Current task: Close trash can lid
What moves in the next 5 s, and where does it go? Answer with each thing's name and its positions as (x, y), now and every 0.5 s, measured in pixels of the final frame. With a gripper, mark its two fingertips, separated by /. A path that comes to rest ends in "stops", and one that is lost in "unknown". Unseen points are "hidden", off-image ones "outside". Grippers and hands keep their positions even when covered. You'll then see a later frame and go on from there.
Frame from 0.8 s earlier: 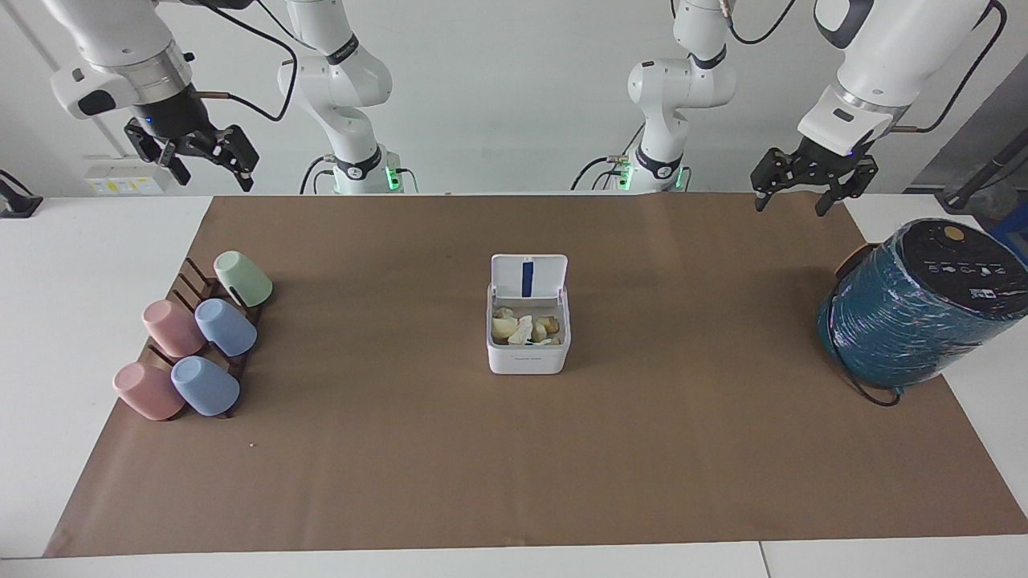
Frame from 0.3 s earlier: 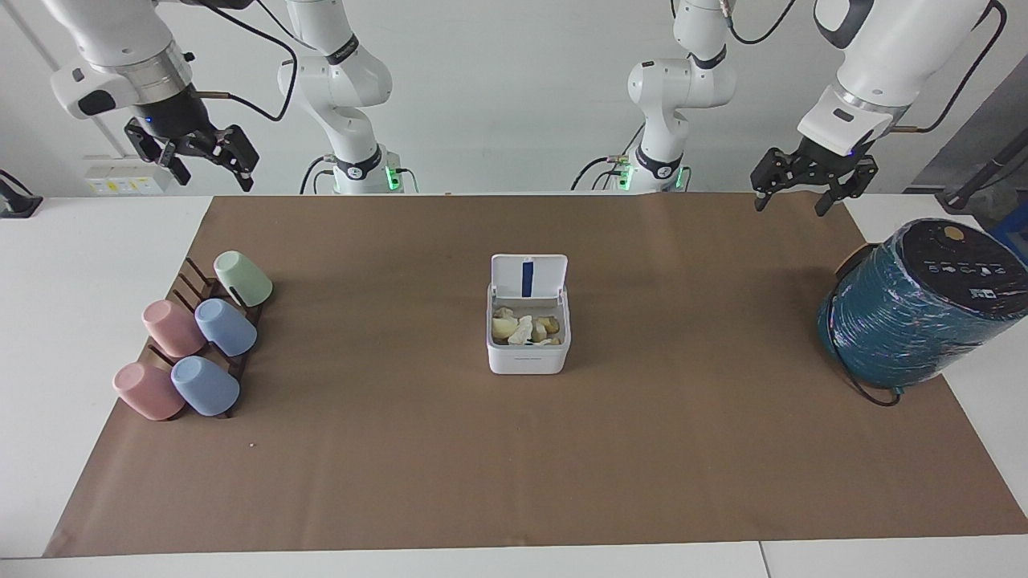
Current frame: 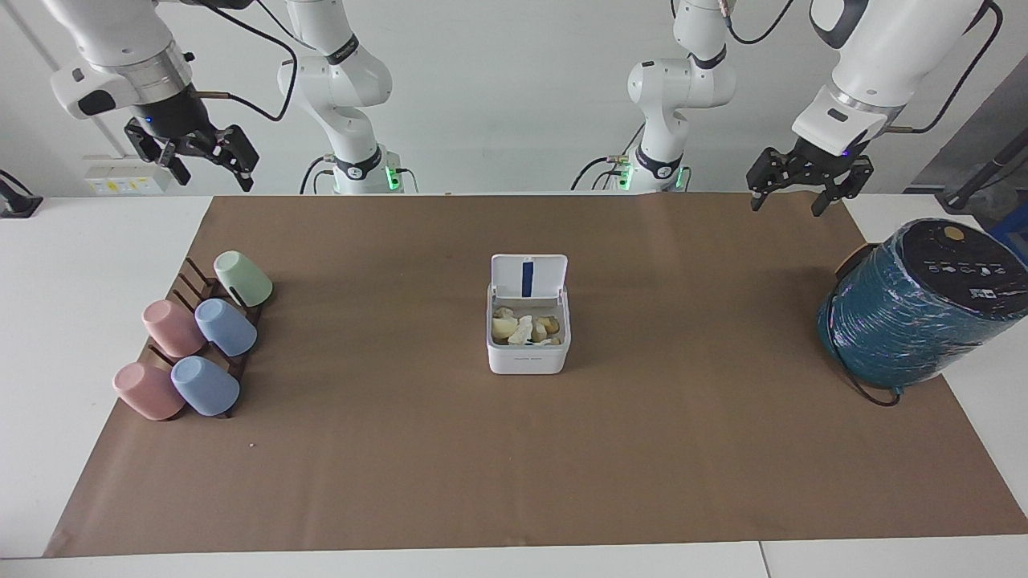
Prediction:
white trash can lid: (528, 276) (528, 276) (528, 276) (528, 276) (528, 276) (528, 282) (527, 295) (527, 307) stops
robot's left gripper: (758, 207)/(815, 211) (696, 211)/(754, 221) (613, 218)/(665, 229) (553, 227)/(578, 233) (533, 253)/(533, 253) (529, 271)/(529, 271) (540, 296)/(541, 297) (534, 333)/(535, 333) (529, 343)/(530, 343) (530, 333)/(539, 334) (587, 296)/(626, 301)

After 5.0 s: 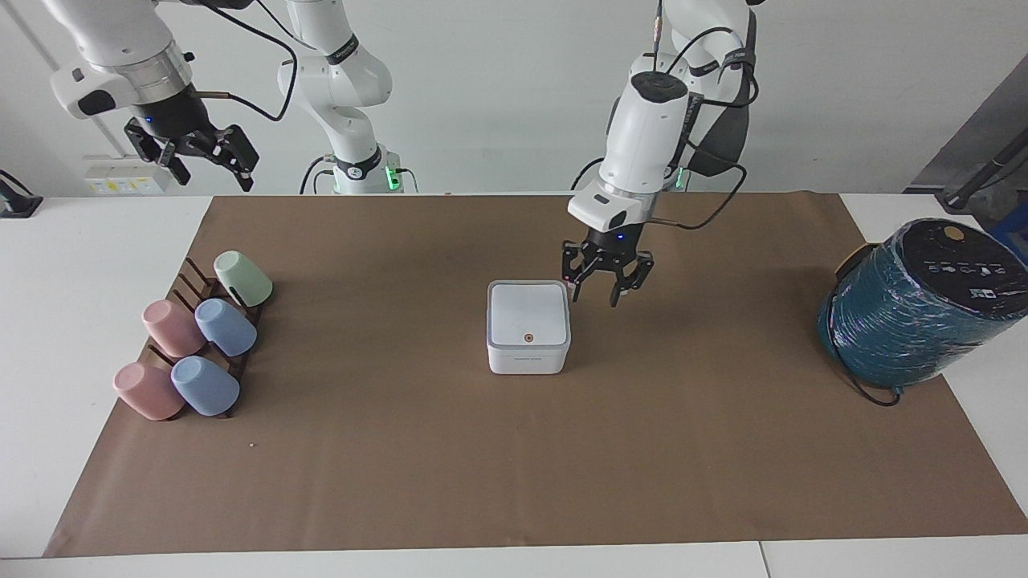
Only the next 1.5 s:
robot's left gripper: (578, 299)/(614, 304) (701, 262)/(758, 270) (760, 232)/(818, 236) (769, 211)/(829, 216)

